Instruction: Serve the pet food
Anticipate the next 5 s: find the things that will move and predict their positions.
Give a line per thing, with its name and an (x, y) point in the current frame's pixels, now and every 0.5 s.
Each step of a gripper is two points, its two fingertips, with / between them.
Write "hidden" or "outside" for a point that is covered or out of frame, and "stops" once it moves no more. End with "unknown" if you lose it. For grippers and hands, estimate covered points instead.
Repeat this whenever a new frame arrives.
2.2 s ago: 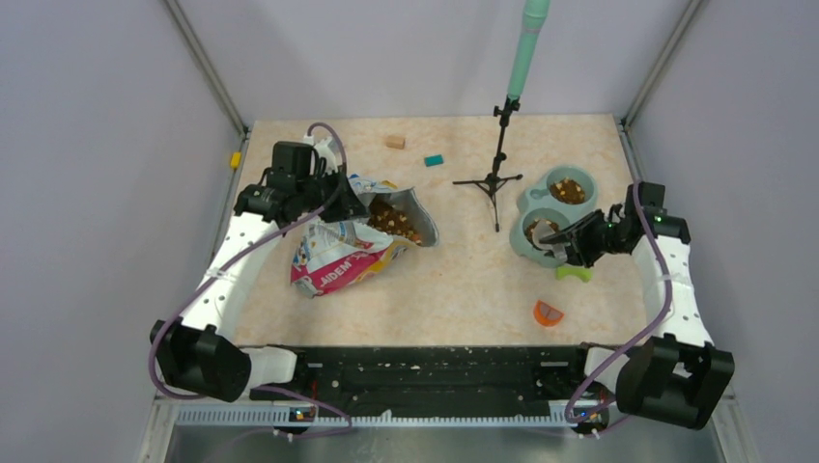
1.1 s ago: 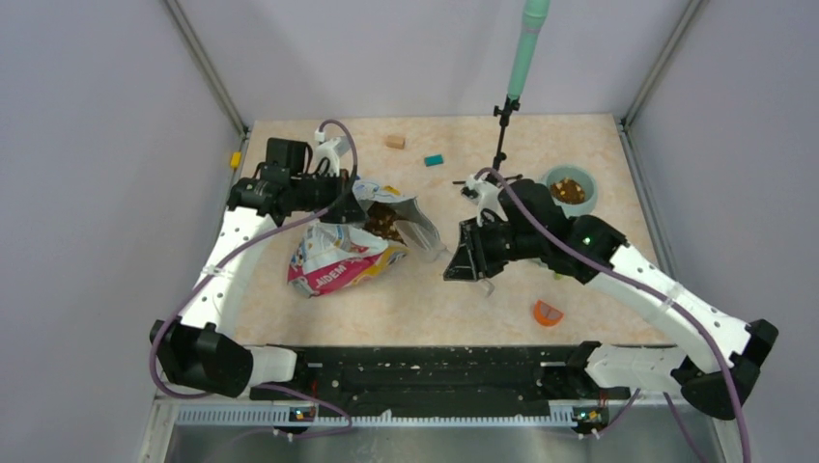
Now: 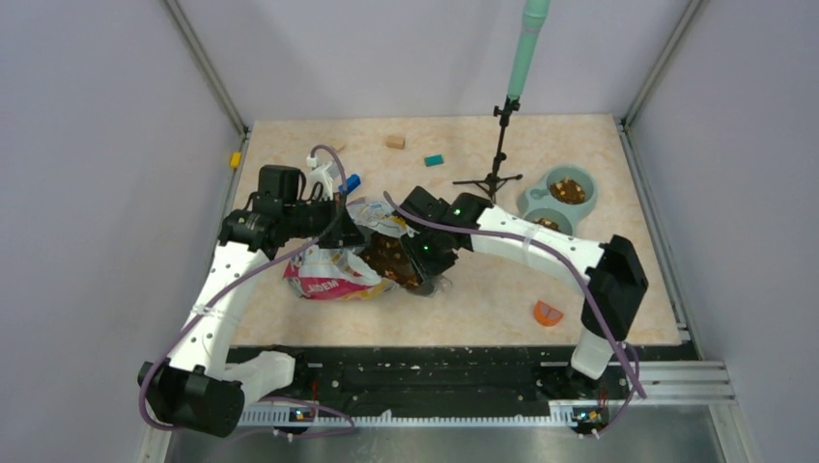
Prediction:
clear plastic scoop: (409, 266) (391, 249) (400, 249) (415, 246) (419, 248) (414, 247) (416, 245) (432, 248) (467, 235) (514, 213) (541, 205)
robot's right gripper: (422, 281)/(430, 277) (405, 263)/(412, 258) (416, 262)/(423, 256) (438, 268)/(445, 261) (444, 273)/(451, 266) (438, 273)/(444, 266) (437, 270)/(444, 263) (453, 273)/(461, 266) (474, 263)/(482, 257) (524, 241)/(534, 238) (555, 230)/(565, 232)

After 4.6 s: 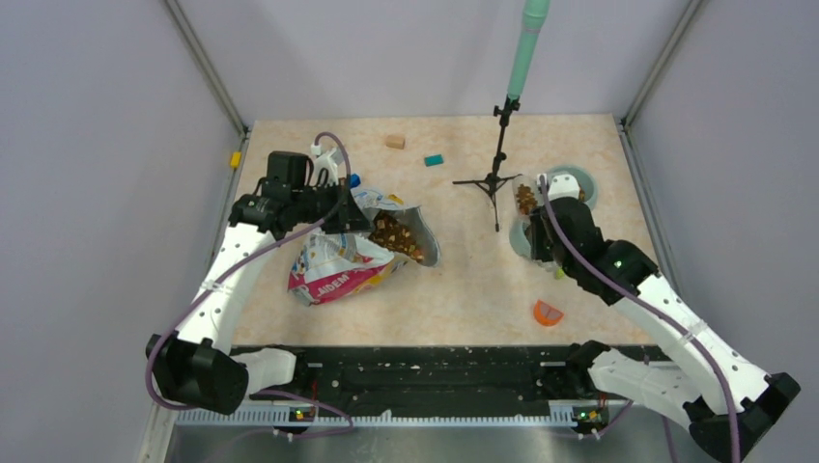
clear plastic scoop: (529, 207) (545, 204) (561, 202) (566, 199) (568, 194) (571, 190) (575, 188) (576, 188) (574, 193) (547, 206) (472, 234)
robot's left gripper: (374, 226)/(374, 226) (374, 226)/(374, 226) (373, 226)/(373, 226) (369, 227)/(369, 227) (367, 230)/(367, 230) (365, 231)/(365, 231) (365, 231)/(365, 231) (365, 231)/(365, 231) (365, 230)/(365, 230) (363, 224)/(363, 224) (340, 204)/(340, 204)
robot's right gripper: (533, 236)/(544, 235) (559, 228)/(569, 230) (564, 221)/(573, 225) (565, 207)/(574, 211) (563, 203)/(568, 210) (558, 193)/(562, 201) (562, 185)/(563, 194) (563, 183)/(562, 192) (570, 181)/(570, 190) (528, 228)/(534, 234) (470, 250)/(479, 251)

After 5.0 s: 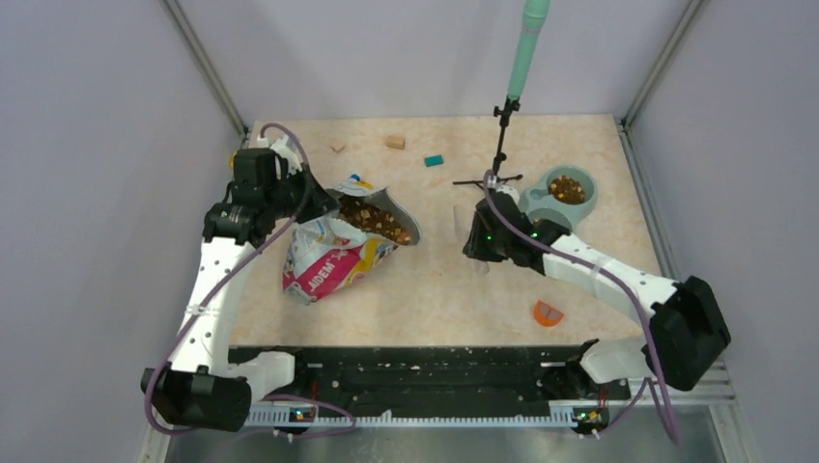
printed pet food bag: (346, 242) (345, 242) (344, 242) (343, 242) (346, 244) (347, 247) (354, 249) (391, 246) (408, 236) stops
clear plastic scoop: (468, 231) (461, 225) (454, 218) (448, 212) (448, 212) (448, 212) (448, 212) (448, 212) (466, 214) (473, 214) (473, 214)
robot's left gripper: (338, 203)/(338, 203) (323, 199)/(323, 199) (322, 200)/(322, 200) (338, 204)/(338, 204) (344, 209)/(344, 209) (345, 211)/(345, 211) (342, 205)/(343, 205) (327, 166)/(349, 167) (336, 223)/(358, 233) (349, 229)/(370, 254) (382, 225)/(400, 252)
robot's right gripper: (468, 249)/(477, 250) (451, 222)/(460, 222) (434, 218)/(458, 215) (434, 197)/(458, 188) (407, 226)/(425, 204) (378, 219)/(392, 199) (386, 204)/(387, 203) (435, 203)/(437, 202) (449, 196)/(451, 196) stops

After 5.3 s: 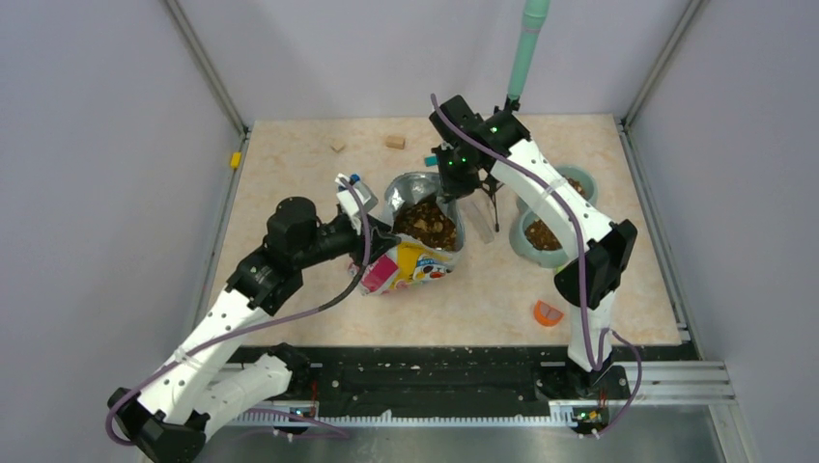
clear plastic scoop: (473, 214) (473, 214) (473, 214) (468, 209) (462, 204) (459, 202) (452, 195) (450, 193) (468, 210) stops
robot's left gripper: (394, 229)/(401, 239) (381, 222)/(381, 222) (334, 210)/(334, 210) (337, 214)/(337, 214) (336, 216)/(336, 216) (338, 216)/(338, 216) (331, 198)/(331, 198) (333, 208)/(333, 208) (336, 208)/(336, 208) (329, 202)/(341, 211) (368, 184)/(380, 212)
robot's right gripper: (446, 200)/(447, 200) (443, 197)/(445, 196) (449, 204)/(450, 204) (446, 195)/(464, 188) (467, 230)/(482, 202) (448, 227)/(454, 208) (455, 201)/(455, 200) (459, 215)/(462, 209) (433, 225)/(438, 194) (434, 215)/(434, 213) (440, 216)/(440, 215)

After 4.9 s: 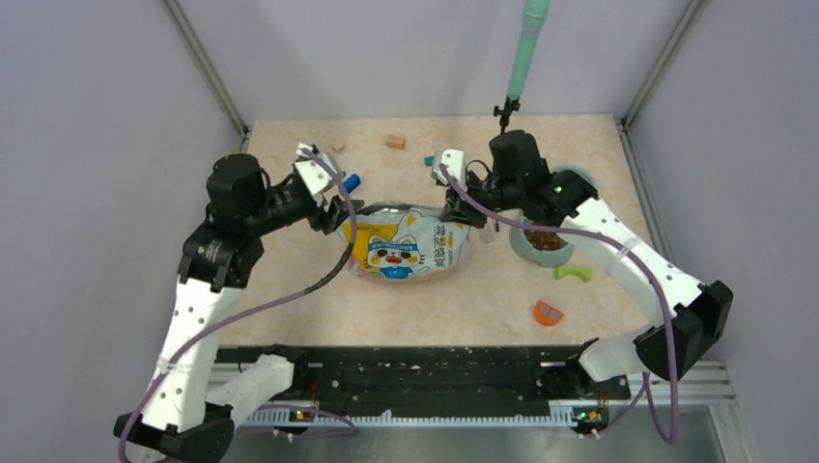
robot's left gripper: (348, 176)/(364, 202) (380, 206)/(388, 234) (386, 227)/(386, 227) (379, 218)/(379, 218) (384, 219)/(384, 219) (389, 202)/(399, 221) (411, 216)/(411, 216) stops
robot's right gripper: (440, 216)/(440, 214) (440, 216)/(440, 215) (440, 216)/(441, 215) (435, 205)/(436, 204) (422, 224)/(427, 194) (414, 208)/(415, 207) (417, 210)/(417, 209) (429, 203)/(430, 201) (428, 214)/(434, 190) (436, 221)/(443, 193) (437, 228)/(443, 196)

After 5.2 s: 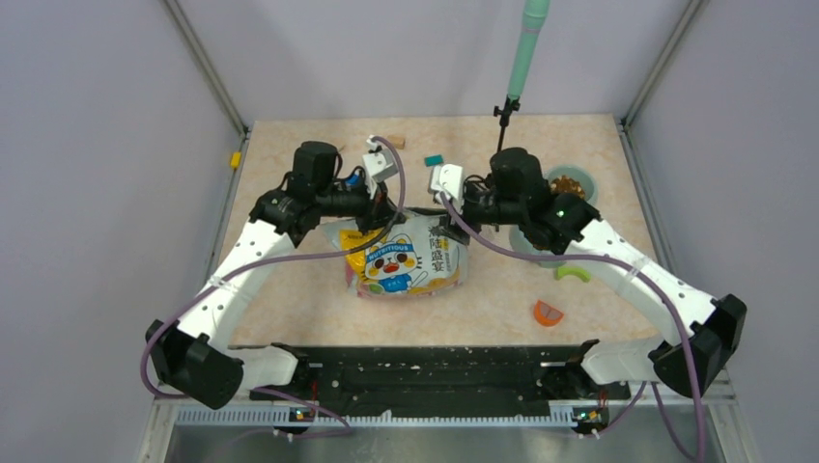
printed pet food bag: (404, 253) (403, 252) (405, 252) (407, 254) (403, 251) (402, 249) (404, 247) (406, 244) (408, 242) (409, 243) (402, 221)
clear plastic scoop: (472, 214) (472, 214) (472, 214) (469, 211) (443, 191) (443, 191) (443, 191) (443, 191) (443, 191) (443, 191) hidden
robot's left gripper: (404, 218)/(404, 218) (388, 216)/(396, 234) (388, 228)/(392, 239) (389, 231)/(389, 231) (385, 226)/(385, 226) (384, 218)/(386, 221) (363, 202)/(374, 219) (332, 220)/(352, 238) (313, 210)/(337, 221) (354, 222)/(366, 232) (351, 199)/(351, 199)
robot's right gripper: (432, 228)/(436, 204) (431, 211)/(431, 210) (428, 213)/(428, 212) (439, 213)/(446, 198) (445, 233)/(453, 206) (437, 210)/(437, 208) (434, 206)/(434, 206) (440, 200)/(441, 200) (440, 201)/(441, 201) (440, 202)/(441, 202) (440, 178)/(440, 178)

